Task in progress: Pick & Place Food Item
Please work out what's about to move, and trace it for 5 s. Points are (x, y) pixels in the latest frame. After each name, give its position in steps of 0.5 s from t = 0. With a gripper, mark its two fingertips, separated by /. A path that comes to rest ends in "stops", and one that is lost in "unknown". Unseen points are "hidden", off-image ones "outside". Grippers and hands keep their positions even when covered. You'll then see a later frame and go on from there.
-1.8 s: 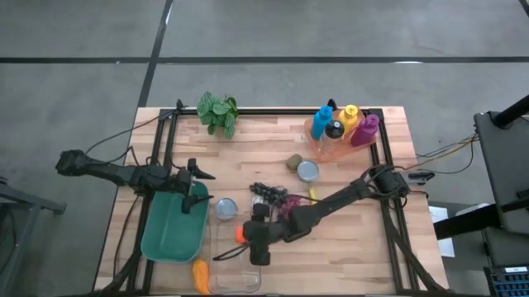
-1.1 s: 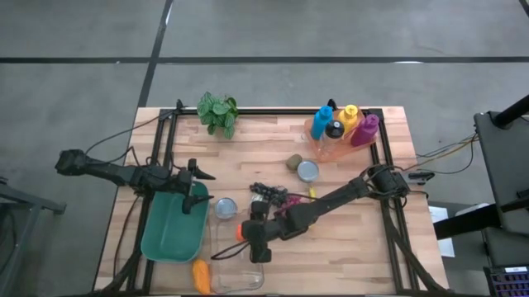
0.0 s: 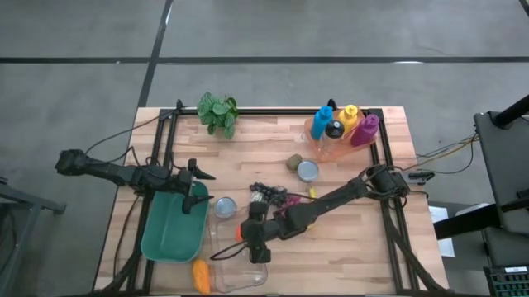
robot's right gripper: (244, 244)/(244, 225) (239, 242)/(238, 221) (245, 231)/(246, 209) (259, 210)/(261, 190) (284, 186)/(285, 168) (287, 184)/(284, 165) (292, 169)/(289, 152) stops

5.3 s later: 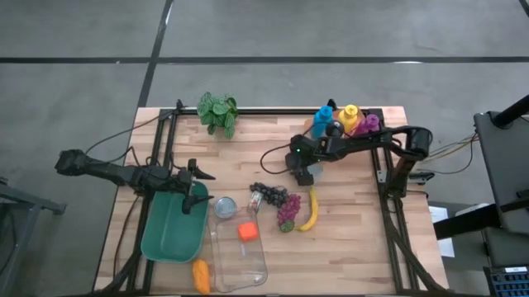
brown kiwi: hidden hidden hidden hidden hidden hidden hidden hidden hidden (250, 199) (244, 212)
robot's right gripper: (290, 173)/(287, 158) (289, 171)/(287, 156) (290, 172)/(291, 157) (290, 172)/(291, 157) (290, 171)/(292, 156) (290, 168)/(291, 158) (289, 168)/(290, 158) (276, 168)/(277, 157) (258, 183)/(255, 171) (250, 213)/(245, 199) (237, 228)/(235, 213)

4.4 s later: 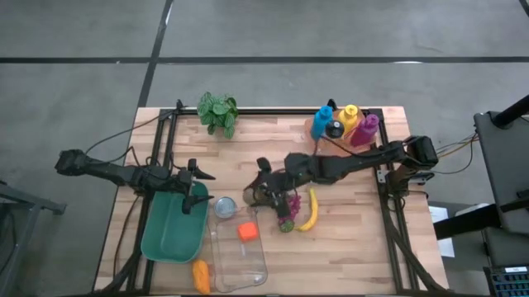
brown kiwi: (251, 196) (245, 209) (239, 222) (232, 234) (235, 243) (237, 247) (236, 249) stops
robot's right gripper: (250, 206)/(245, 192) (242, 230)/(238, 215) (227, 232)/(227, 218) (229, 242)/(227, 229) (232, 251)/(230, 238) (234, 253)/(232, 240) (234, 255)/(232, 237) (231, 250)/(228, 231) (234, 235)/(232, 215) (255, 218)/(257, 198) (282, 204)/(284, 186)

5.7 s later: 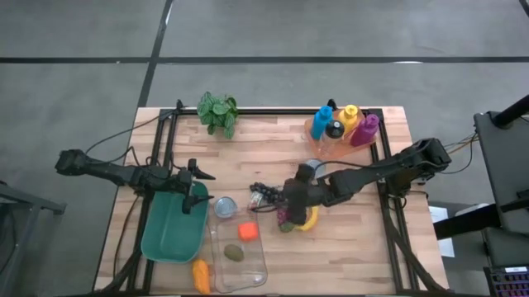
robot's right gripper: (283, 203)/(288, 186) (284, 220)/(291, 202) (300, 230)/(304, 212) (299, 236)/(303, 219) (290, 239)/(293, 225) (290, 237)/(294, 224) (285, 237)/(289, 224) (281, 237)/(285, 224) (282, 237)/(285, 224) (282, 235)/(285, 226) (283, 232)/(284, 228)

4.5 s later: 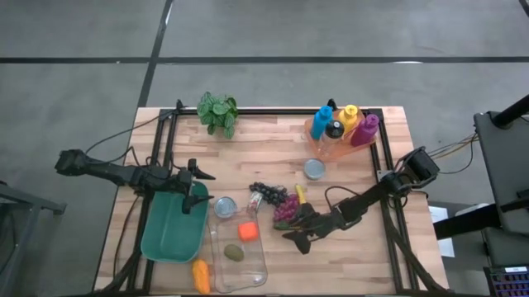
purple grape bunch: (286, 211) (286, 211) (286, 211) (287, 212) (288, 213) (287, 214) (286, 216) (285, 217) (283, 219) (280, 222) (275, 227)
robot's right gripper: (282, 235)/(285, 226) (283, 232)/(284, 228) (283, 229)/(283, 228) (283, 229)/(283, 229) (282, 228)/(282, 228) (280, 226)/(280, 226) (278, 224)/(278, 224) (278, 220)/(278, 220) (280, 219)/(280, 219) (281, 224)/(281, 224) (286, 228)/(286, 228)

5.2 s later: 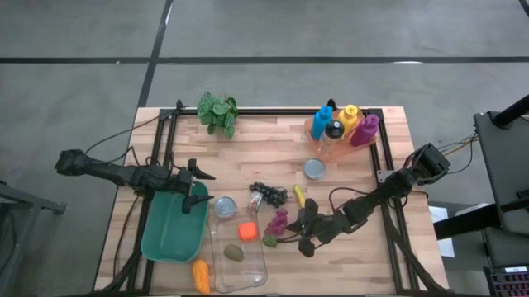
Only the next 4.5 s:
robot's right gripper: (287, 228)/(287, 228) (284, 228)/(284, 228) (280, 239)/(280, 233) (273, 241)/(274, 232) (270, 244)/(271, 235) (271, 247)/(272, 239) (278, 246)/(278, 236) stops

